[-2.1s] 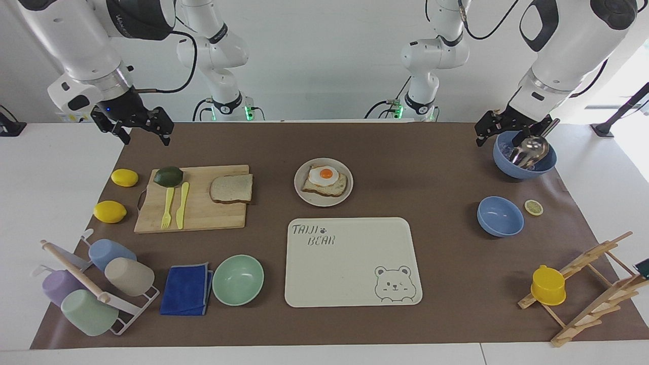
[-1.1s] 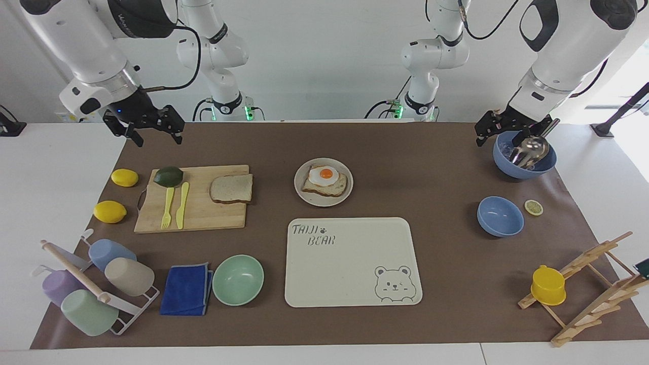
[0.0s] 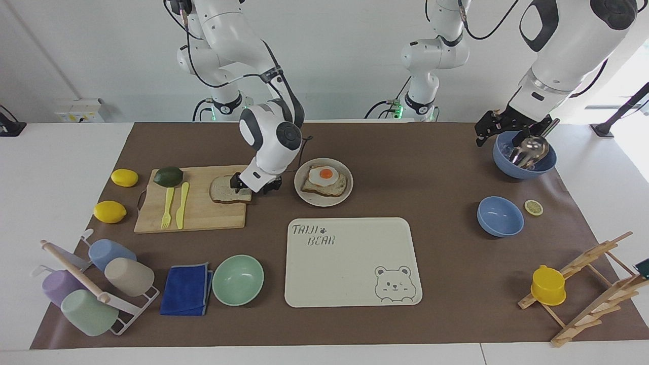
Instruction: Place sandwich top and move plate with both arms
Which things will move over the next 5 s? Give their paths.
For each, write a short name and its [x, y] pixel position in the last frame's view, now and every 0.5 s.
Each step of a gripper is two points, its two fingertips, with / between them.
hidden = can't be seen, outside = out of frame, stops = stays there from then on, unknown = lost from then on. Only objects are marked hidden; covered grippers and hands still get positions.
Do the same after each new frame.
plain bread slice: [231, 189] [231, 189] [234, 190] [297, 174] [310, 173] [317, 177] stops
left gripper: [236, 193]/[237, 187] [235, 193]/[236, 188] [243, 191]/[244, 188] [304, 170]/[303, 167] [318, 170]/[317, 167] [325, 173]/[324, 170] [329, 178]/[326, 176] [317, 174]/[308, 177] [192, 167]/[230, 168] [138, 145]/[177, 143] [133, 144]/[171, 143]
right gripper: [479, 145]/[516, 144] [479, 145]/[516, 144] [479, 145]/[516, 144] [479, 145]/[516, 144] [479, 145]/[516, 144] [479, 145]/[516, 144] [480, 146]/[517, 145] [467, 150]/[503, 149] [405, 168]/[435, 167] [360, 178]/[385, 180] [350, 181]/[368, 184]

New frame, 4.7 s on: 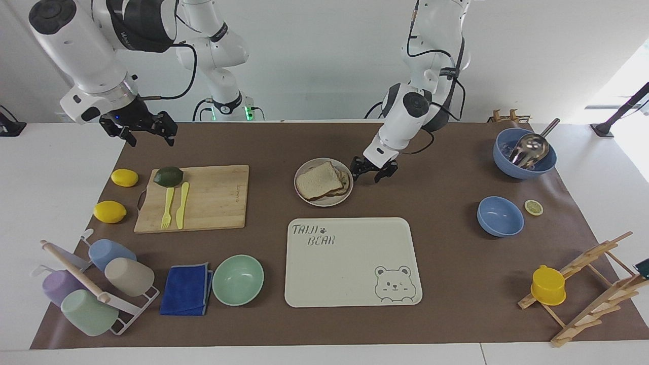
plain bread slice: [318, 181] [318, 181] [320, 181] [320, 183] [327, 193] [349, 229] [359, 258] [356, 258] stops
round beige plate: [323, 182] [323, 182] [324, 182] [324, 184] [332, 192] [353, 227] [362, 255] [359, 255] stops
bread slice with egg: [328, 182] [328, 182] [328, 182] [329, 184] [337, 191] [359, 225] [367, 251] [364, 253] stops
right gripper: [354, 180]/[375, 182] [347, 181]/[362, 185] [345, 180]/[351, 183] [347, 180]/[350, 183] [358, 184]/[361, 187] [382, 214]/[385, 218] [389, 240]/[392, 244] [385, 242]/[388, 246] [384, 242]/[395, 244] [414, 234]/[438, 232] [456, 194]/[488, 191]

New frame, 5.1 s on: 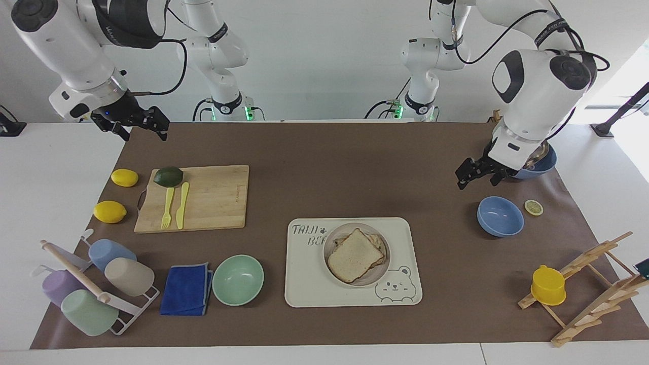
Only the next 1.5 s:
right gripper: [460, 189]/[494, 185] [470, 150]/[505, 148] [477, 146]/[513, 144] [477, 145]/[512, 143]

